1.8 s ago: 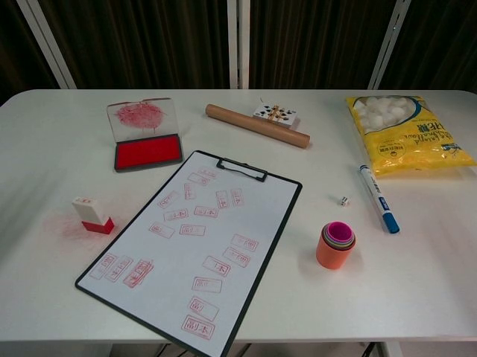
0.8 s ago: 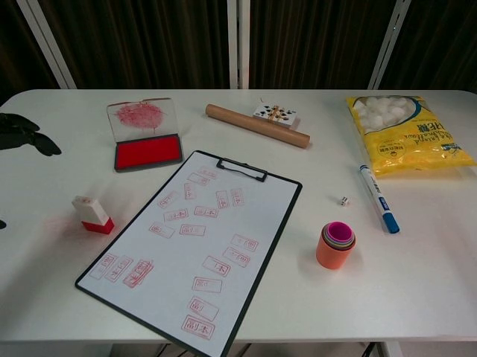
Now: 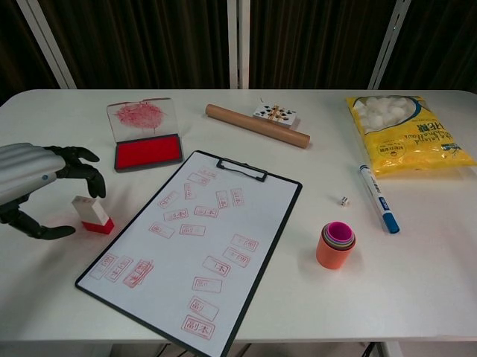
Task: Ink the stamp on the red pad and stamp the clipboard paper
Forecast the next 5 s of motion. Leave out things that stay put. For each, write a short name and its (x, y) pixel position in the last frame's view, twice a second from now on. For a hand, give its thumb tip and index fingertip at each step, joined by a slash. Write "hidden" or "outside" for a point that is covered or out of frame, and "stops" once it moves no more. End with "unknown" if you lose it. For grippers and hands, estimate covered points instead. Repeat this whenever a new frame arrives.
white and red stamp: (94, 216) (94, 216) (94, 216) (94, 216) (94, 206) (95, 193) (124, 164) (136, 146) (142, 141) stops
left robot hand: (74, 230)/(102, 196) (84, 220)/(101, 200) (84, 219)/(96, 202) (85, 219)/(94, 203) (87, 209)/(93, 194) (88, 196)/(91, 184) (119, 167)/(121, 153) (134, 147)/(136, 133) (142, 142)/(142, 128) stops

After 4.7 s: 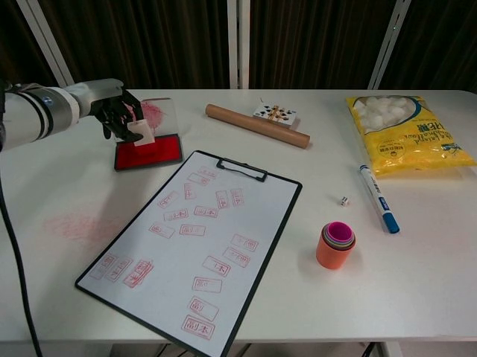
white and red stamp: (142, 136) (140, 141) (143, 133) (188, 158) (213, 168) (216, 170) (219, 170) (217, 172) (215, 173) (187, 143) (118, 150)
left robot hand: (142, 136)/(140, 122) (142, 144)/(139, 129) (143, 135)/(141, 120) (187, 161)/(187, 143) (212, 170)/(212, 153) (216, 172)/(214, 155) (219, 172)/(216, 155) (218, 175)/(214, 158) (215, 178)/(210, 159) (187, 148)/(182, 127) (117, 156)/(114, 133)

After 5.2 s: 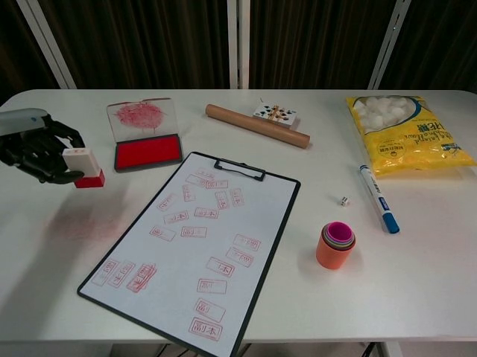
white and red stamp: (84, 167) (80, 208) (75, 205) (75, 208) (76, 207) (78, 205) (77, 202) (75, 207) stops
left robot hand: (83, 175)/(81, 152) (77, 213)/(78, 193) (73, 210)/(74, 190) (74, 214)/(75, 194) (72, 213)/(75, 193) (68, 208)/(75, 189) (65, 202)/(75, 186) (63, 205)/(75, 190) (62, 203)/(77, 194) (49, 188)/(67, 178) (31, 169)/(51, 155)

